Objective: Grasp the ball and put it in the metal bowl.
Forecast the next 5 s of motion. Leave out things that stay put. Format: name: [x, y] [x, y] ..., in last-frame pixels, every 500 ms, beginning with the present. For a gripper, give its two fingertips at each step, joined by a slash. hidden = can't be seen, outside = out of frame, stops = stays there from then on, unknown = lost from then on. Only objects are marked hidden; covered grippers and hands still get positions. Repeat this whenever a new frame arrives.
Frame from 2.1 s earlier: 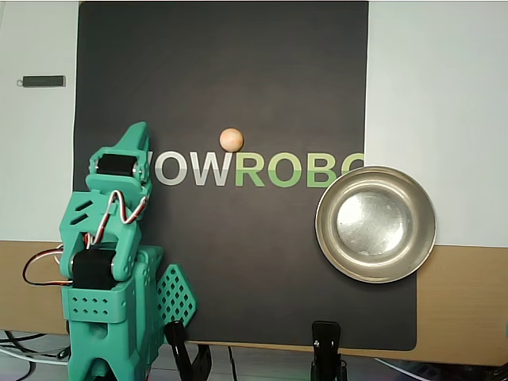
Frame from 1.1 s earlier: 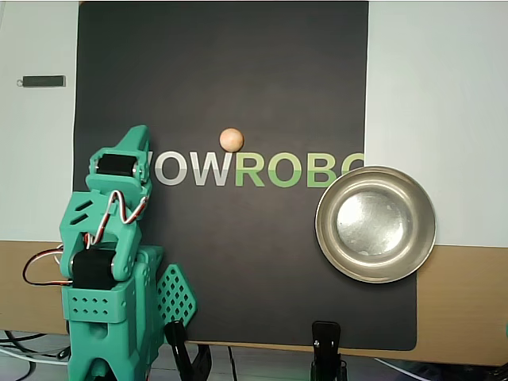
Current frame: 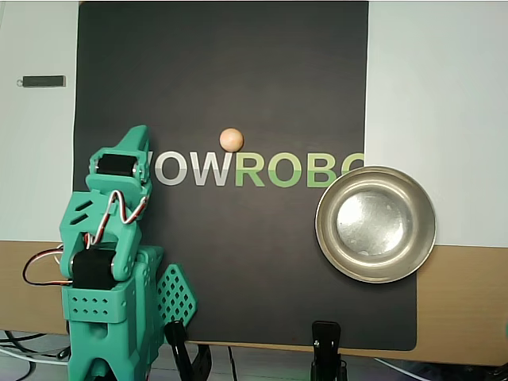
teal robot gripper: [141, 126]/[144, 133] [141, 126]/[144, 133] [141, 127]/[144, 133] [139, 134]/[142, 140] [129, 153]/[132, 159] [121, 162]/[123, 168] [129, 153]/[130, 159] [138, 145]/[138, 151] [144, 139]/[144, 145] [147, 136]/[148, 142] [146, 136]/[151, 141]

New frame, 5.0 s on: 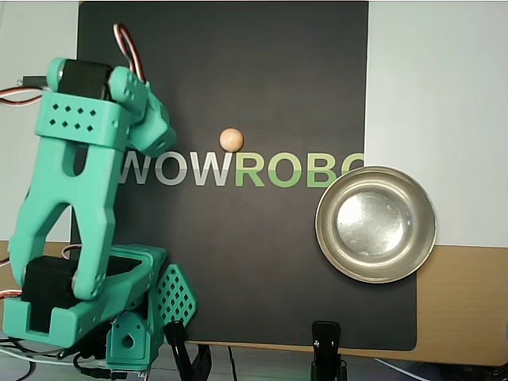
teal robot gripper: [146, 136]/[151, 141] [157, 136]/[163, 141] [172, 137]/[177, 142] [184, 139]/[188, 144] [196, 140]/[200, 145] [196, 137]/[204, 146] [193, 133]/[205, 147] [185, 123]/[206, 147] [188, 122]/[209, 148] [204, 125]/[223, 152] [212, 125]/[230, 153]

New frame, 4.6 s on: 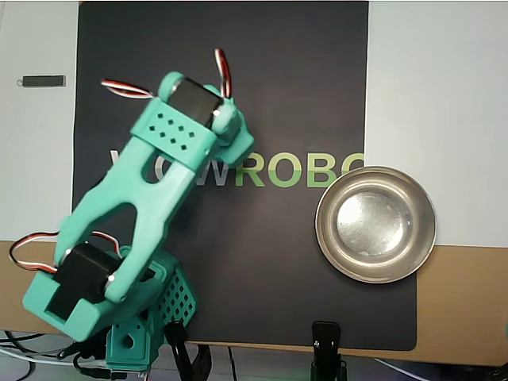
teal robot gripper: [207, 125]/[226, 153] [213, 124]/[231, 153] [217, 123]/[235, 152] [219, 122]/[237, 151] [221, 121]/[239, 150] [221, 121]/[238, 150] [221, 122]/[238, 150] [221, 123]/[238, 150] [223, 128]/[238, 150] stops

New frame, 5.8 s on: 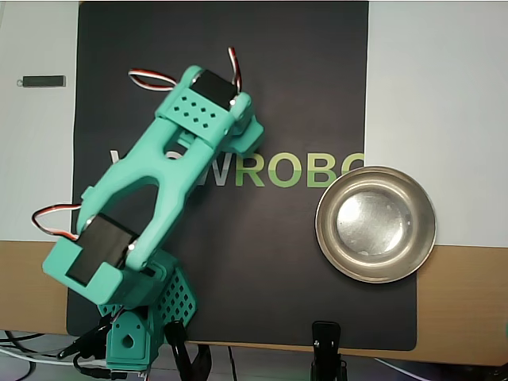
teal robot gripper: [225, 131]/[238, 150] [234, 137]/[247, 157] [244, 142]/[255, 163] [265, 154]/[274, 176] [288, 164]/[294, 188] [311, 178]/[315, 202] [353, 195]/[354, 219] [375, 209]/[374, 232] [381, 222]/[377, 244] [382, 217]/[378, 239] [382, 218]/[378, 239]

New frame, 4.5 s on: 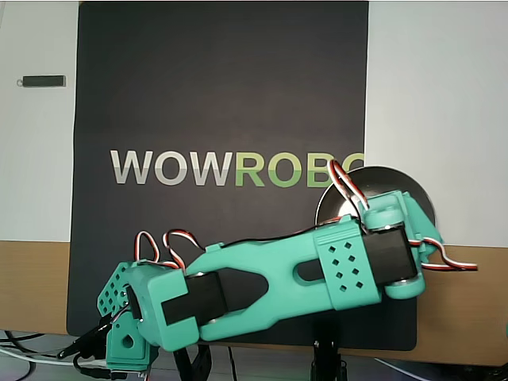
teal robot gripper: [382, 217]/[378, 239] [382, 218]/[378, 239] [382, 217]/[378, 240] [383, 215]/[378, 240] [383, 212]/[378, 240] [384, 208]/[378, 240] [384, 206]/[378, 240] [384, 206]/[378, 240] [384, 206]/[378, 240] [374, 194]/[371, 228] [337, 169]/[340, 204]

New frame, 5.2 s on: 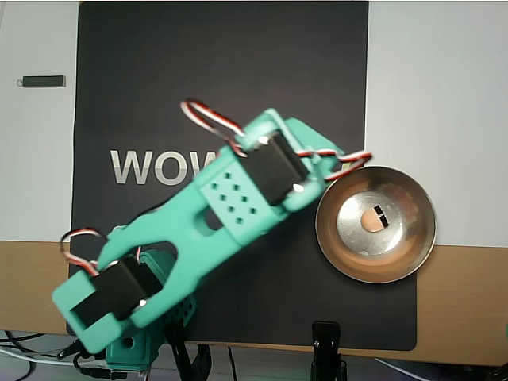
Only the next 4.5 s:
teal robot gripper: [314, 156]/[321, 192] [221, 118]/[232, 153] [145, 92]/[154, 125] [120, 83]/[125, 111] [118, 81]/[121, 102] [120, 88]/[123, 99] [125, 99]/[128, 107] [130, 113]/[133, 120] [135, 126]/[138, 133] [135, 126]/[138, 133]

